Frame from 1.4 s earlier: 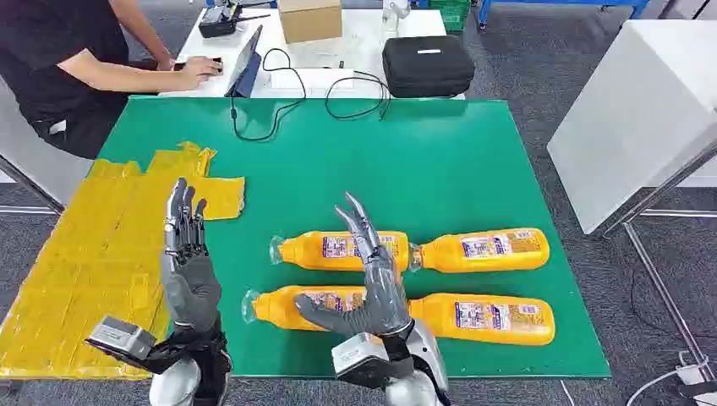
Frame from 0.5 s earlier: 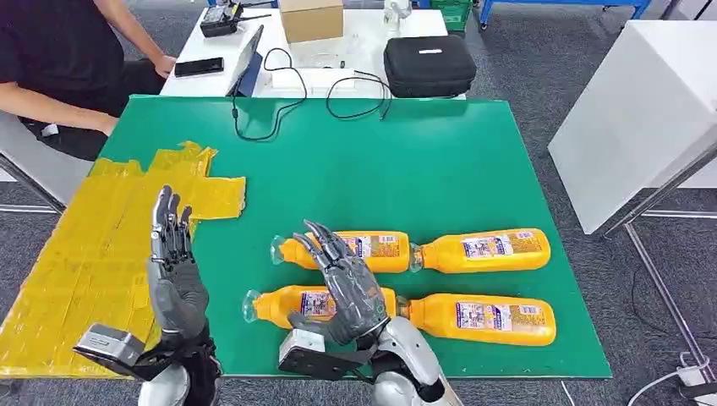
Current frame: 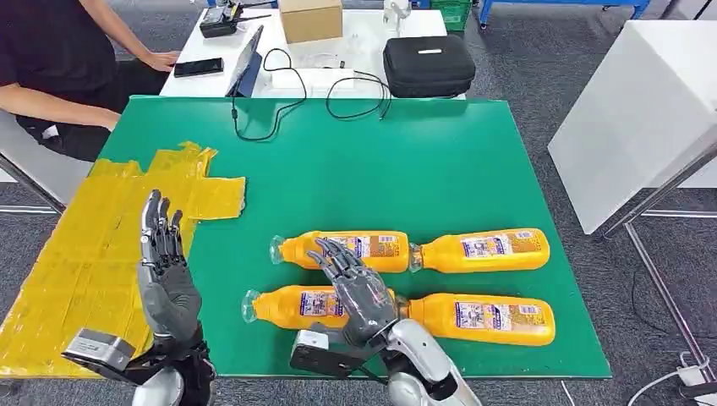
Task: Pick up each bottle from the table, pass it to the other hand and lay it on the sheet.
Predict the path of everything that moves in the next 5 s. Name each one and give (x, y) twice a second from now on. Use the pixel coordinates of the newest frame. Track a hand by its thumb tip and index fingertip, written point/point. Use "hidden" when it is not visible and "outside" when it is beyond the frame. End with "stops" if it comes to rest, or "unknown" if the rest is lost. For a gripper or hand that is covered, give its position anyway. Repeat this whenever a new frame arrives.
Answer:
orange detergent bottle: (323, 307) (322, 306) (321, 305) (320, 304) (323, 292) (325, 284) (320, 280) (309, 272) (301, 262) (289, 241) (251, 251)
left robot hand: (179, 211)/(157, 191) (177, 211)/(154, 191) (174, 212)/(150, 191) (171, 212)/(147, 192) (170, 211)/(145, 190) (169, 208)/(143, 189) (166, 216)/(138, 193) (159, 238)/(123, 208) (166, 258)/(125, 217) (221, 277)/(194, 216) (239, 289)/(215, 229)
right robot hand: (310, 327)/(308, 253) (317, 326)/(314, 259) (325, 325)/(320, 264) (332, 324)/(326, 269) (339, 317)/(332, 268) (343, 312)/(335, 266) (339, 313)/(334, 263) (330, 318)/(330, 260) (323, 320)/(327, 254) (311, 300)/(315, 233) (283, 309)/(281, 240)

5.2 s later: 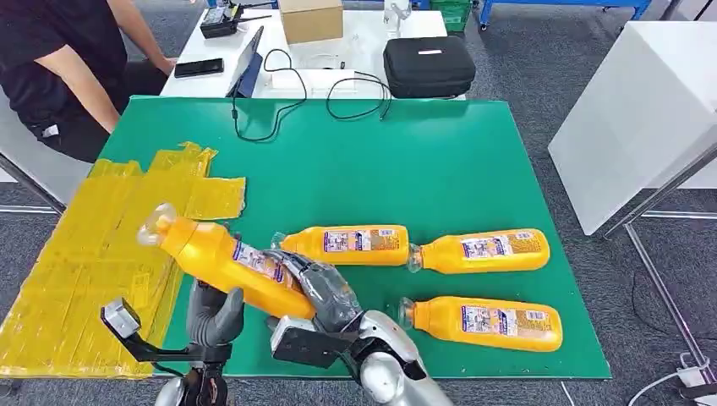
orange detergent bottle: (232, 265) (210, 284) (189, 302) (166, 272) (143, 230) (138, 227) (148, 252) (157, 264) (160, 250) stops
left robot hand: (237, 289)/(211, 237) (223, 300)/(198, 250) (208, 311)/(186, 264) (190, 282)/(156, 236) (171, 243)/(120, 196) (171, 238)/(132, 187) (180, 260)/(166, 207) (183, 273)/(179, 226) (184, 267)/(177, 221) (181, 264)/(169, 216) (166, 252)/(143, 200)
right robot hand: (270, 322)/(263, 251) (256, 337)/(244, 268) (243, 352)/(226, 284) (264, 327)/(257, 255) (295, 290)/(301, 216) (318, 266)/(322, 195) (327, 259)/(327, 190) (325, 263)/(330, 190) (330, 260)/(330, 192) (333, 258)/(331, 195) (331, 256)/(332, 201)

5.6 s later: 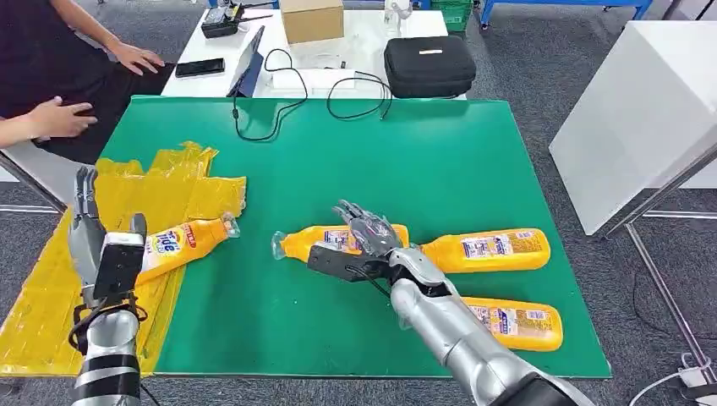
orange detergent bottle: (164, 250) (164, 250) (173, 169) (182, 88) (187, 72) stops
orange detergent bottle: (343, 244) (343, 244) (342, 246) (342, 247) (341, 247) (325, 247) (286, 226) (250, 225) (200, 233) (147, 271) (132, 288)
left robot hand: (139, 215)/(93, 169) (132, 219)/(86, 166) (125, 222)/(79, 171) (118, 226)/(71, 175) (117, 225)/(69, 175) (112, 237)/(104, 188) (146, 281)/(140, 227) (184, 301)/(164, 236) (190, 289)/(162, 221) (181, 289)/(156, 215) (175, 297)/(151, 232)
right robot hand: (324, 253)/(333, 209) (328, 257)/(337, 219) (342, 261)/(350, 222) (356, 265)/(363, 226) (358, 266)/(365, 228) (347, 268)/(353, 228) (320, 255)/(320, 206) (294, 258)/(293, 203) (253, 268)/(251, 207) (213, 308)/(205, 240) (203, 326)/(193, 257)
human hand on the left: (59, 99)/(92, 105) (117, 204)/(131, 222) (148, 154)/(163, 170) (179, 103)/(195, 117) (164, 86)/(176, 100) (120, 118)/(121, 132) outside outside outside outside outside
human hand on the right: (141, 74)/(157, 72) (127, 72)/(139, 80) (129, 70)/(140, 78) (131, 69)/(142, 76) (133, 67)/(146, 73) (144, 73)/(163, 72) (157, 67)/(171, 72) stops

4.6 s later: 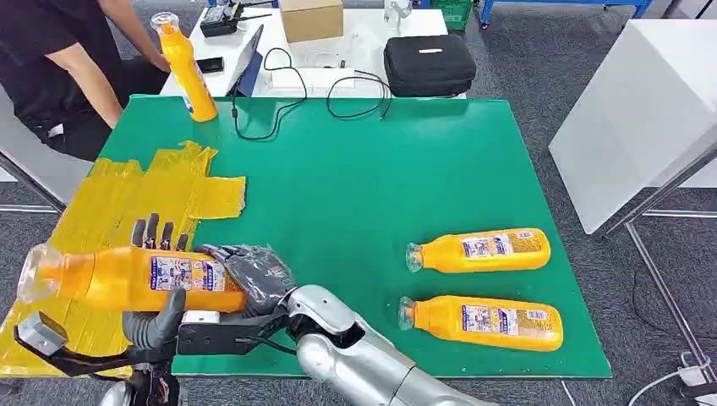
orange detergent bottle: (137, 280) (131, 290) (125, 301) (142, 272) (149, 251) (153, 256) (165, 269) (167, 265) (170, 260) (171, 253) (134, 172)
left robot hand: (179, 290)/(155, 214) (174, 298)/(150, 237) (169, 306)/(146, 259) (189, 275)/(154, 233) (195, 256)/(160, 214) (188, 266)/(171, 220) (182, 277)/(170, 232) (160, 264)/(137, 222) (139, 250)/(105, 212) (104, 263)/(64, 216) (92, 270)/(52, 217)
right robot hand: (205, 317)/(196, 248) (202, 329)/(192, 260) (199, 340)/(188, 271) (218, 324)/(216, 253) (251, 292)/(257, 223) (288, 255)/(297, 194) (298, 259)/(308, 197) (305, 275)/(318, 206) (312, 291)/(327, 215) (360, 329)/(369, 252) (413, 342)/(427, 268)
human hand on the left: outside outside outside outside outside outside outside outside (76, 158)/(78, 181) (121, 199)/(120, 224) (119, 173)/(131, 199)

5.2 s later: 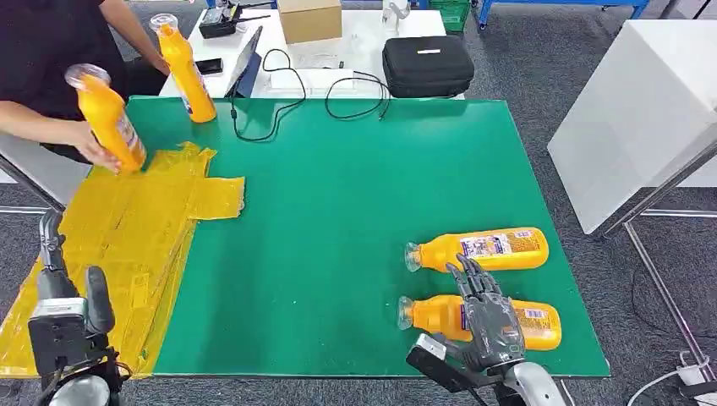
orange detergent bottle: (110, 121) (151, 74) stops
orange detergent bottle: (484, 322) (484, 322) (484, 322) (484, 322) (484, 322) (485, 320) (485, 317) (408, 308) (350, 281) (319, 239) (269, 237)
left robot hand: (95, 267)/(56, 213) (92, 268)/(55, 213) (92, 268)/(57, 213) (92, 267)/(59, 214) (92, 267)/(62, 214) (89, 266)/(62, 211) (86, 265)/(62, 210) (113, 292)/(120, 225) (186, 308)/(169, 227) (217, 304)/(186, 216) (216, 301)/(184, 210)
right robot hand: (429, 335)/(448, 265) (454, 347)/(469, 279) (462, 346)/(479, 280) (471, 346)/(488, 281) (479, 345)/(497, 282) (488, 348)/(506, 293) (493, 349)/(511, 299) (440, 345)/(441, 281) (383, 319)/(387, 250) (349, 280)/(357, 214) (306, 278)/(311, 212)
human hand on the left: (99, 138)/(120, 163) (155, 99)/(167, 113) outside outside outside outside outside outside outside outside outside

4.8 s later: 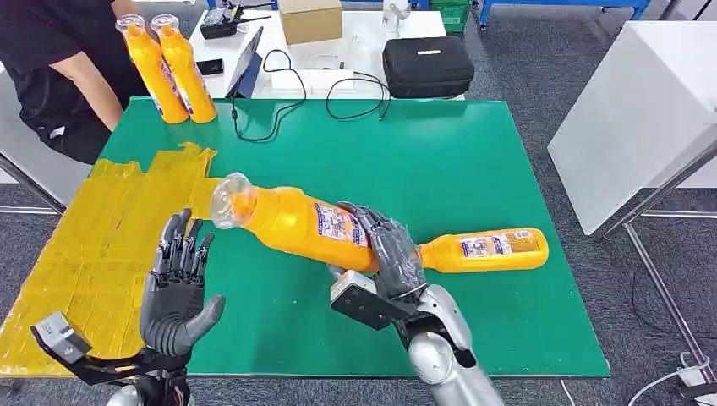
orange detergent bottle: (299, 225) (224, 253) (167, 278) (148, 293) (146, 296) (143, 288) (132, 267) (137, 272) (145, 284) (149, 281) (147, 262)
left robot hand: (221, 298)/(188, 210) (209, 305)/(178, 210) (197, 312)/(166, 214) (192, 317)/(162, 225) (196, 315)/(167, 241) (192, 303)/(155, 248) (180, 276)/(141, 230) (176, 281)/(149, 236) (175, 294)/(162, 247) (178, 292)/(166, 243) (177, 290)/(162, 236)
right robot hand: (329, 267)/(337, 203) (270, 294)/(273, 226) (226, 320)/(222, 249) (212, 336)/(202, 266) (210, 340)/(200, 270) (214, 338)/(212, 263) (226, 334)/(237, 245) (267, 318)/(273, 233) (314, 299)/(313, 222) (329, 295)/(327, 222) (332, 295)/(330, 222)

